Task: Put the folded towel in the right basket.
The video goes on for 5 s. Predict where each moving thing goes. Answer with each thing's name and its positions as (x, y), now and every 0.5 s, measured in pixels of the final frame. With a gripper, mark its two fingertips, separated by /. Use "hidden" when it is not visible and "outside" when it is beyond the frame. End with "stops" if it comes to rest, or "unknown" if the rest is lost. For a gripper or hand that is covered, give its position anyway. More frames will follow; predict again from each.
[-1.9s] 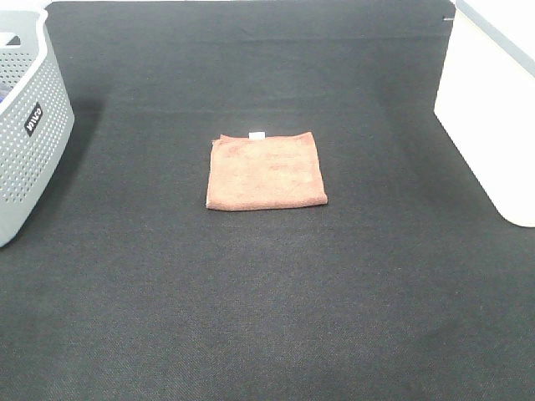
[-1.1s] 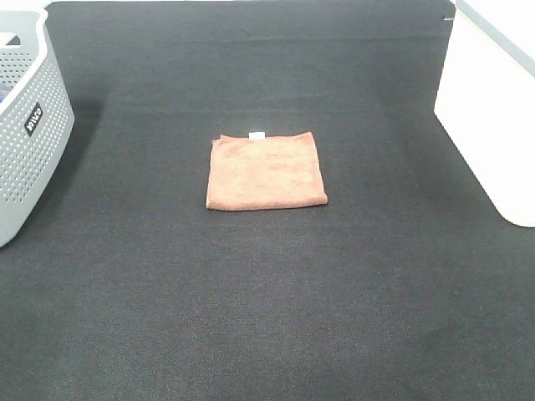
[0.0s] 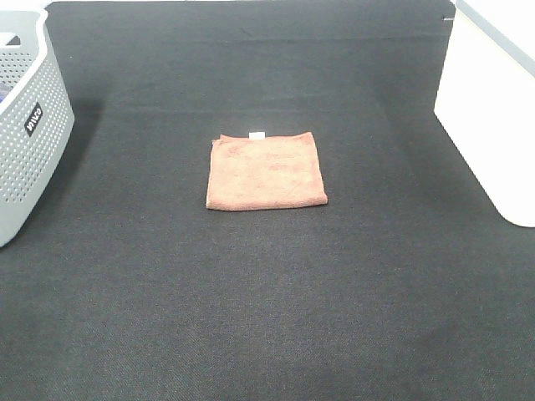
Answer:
black robot gripper: outside outside outside outside outside outside outside (397, 54)/(460, 51) (349, 96)/(403, 99) (306, 141)/(350, 149) (293, 160)/(333, 170)

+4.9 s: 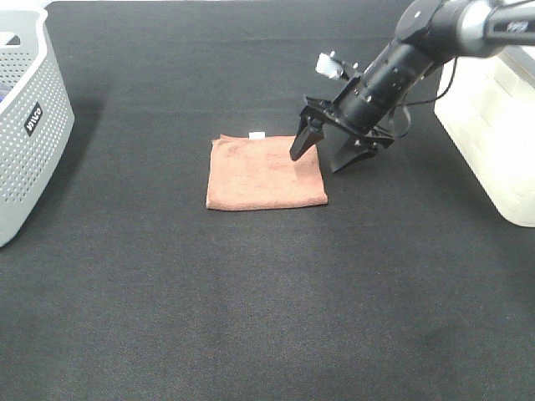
folded orange towel: (266, 172) (266, 172) (266, 172) (266, 172) (266, 171) (268, 165) (337, 85) (401, 10) (504, 5) hidden hidden
black robot gripper: (293, 160)/(334, 170) (293, 160)/(332, 170) (293, 160)/(330, 169) (293, 160)/(327, 168) (297, 158)/(316, 161) (302, 148)/(306, 146) (326, 59)/(330, 58) outside outside outside outside

